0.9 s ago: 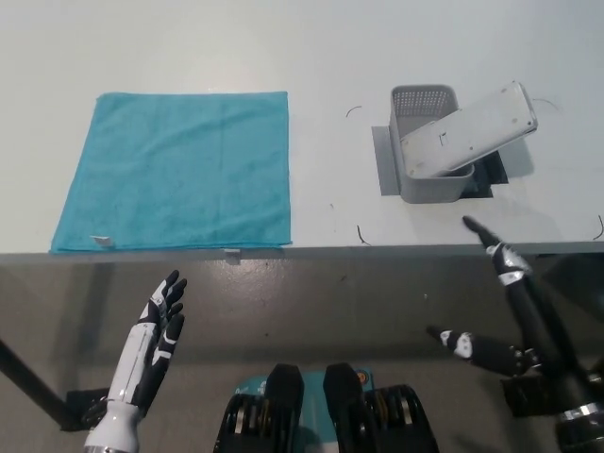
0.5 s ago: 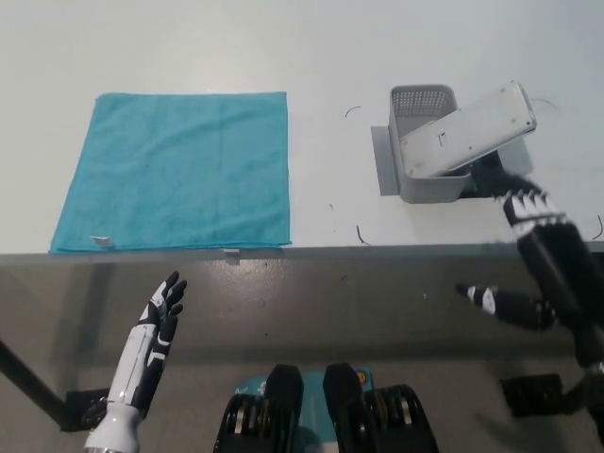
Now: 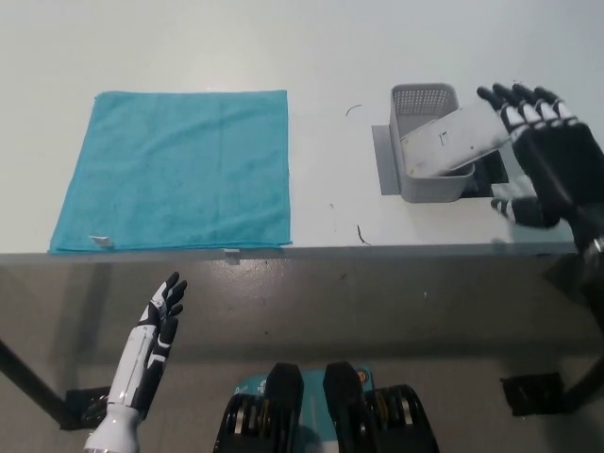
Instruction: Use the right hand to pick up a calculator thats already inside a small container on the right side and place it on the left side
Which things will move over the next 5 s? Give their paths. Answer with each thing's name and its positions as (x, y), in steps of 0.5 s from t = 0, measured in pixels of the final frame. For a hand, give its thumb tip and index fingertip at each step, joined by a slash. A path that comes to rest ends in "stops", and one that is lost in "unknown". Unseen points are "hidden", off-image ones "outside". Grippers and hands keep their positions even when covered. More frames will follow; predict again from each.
white calculator: (468, 132) (468, 132) (468, 132) (470, 131) (480, 128) (477, 111) (450, 32) (357, 31) (224, 68) (196, 101) (212, 133)
left robot hand: (174, 320)/(176, 275) (173, 323)/(174, 272) (175, 326)/(176, 276) (175, 331)/(176, 282) (175, 332)/(176, 283) (175, 331)/(176, 282) (174, 323)/(175, 274) (174, 324)/(175, 274) (174, 327)/(174, 277) (174, 341)/(175, 292) (178, 360)/(178, 310)
right robot hand: (494, 203)/(479, 91) (513, 176)/(491, 73) (496, 172)/(467, 74) (475, 170)/(446, 93) (475, 162)/(469, 102) (475, 146)/(465, 83) (453, 72)/(440, 2) (363, 69)/(345, 0) (237, 99)/(210, 32) (202, 125)/(180, 65) (214, 154)/(198, 99)

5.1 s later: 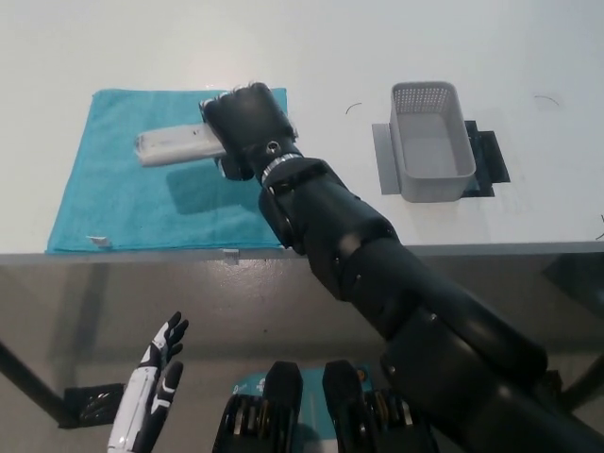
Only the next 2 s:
white calculator: (216, 140) (243, 174) (244, 181) (247, 194) (247, 194)
left robot hand: (178, 363)/(178, 313) (186, 370)/(186, 318) (192, 372)/(188, 319) (200, 372)/(189, 321) (200, 370)/(189, 322)
right robot hand: (218, 160)/(202, 107) (244, 187)/(223, 114) (247, 203)/(230, 122) (225, 135)/(216, 58) (275, 181)/(277, 93)

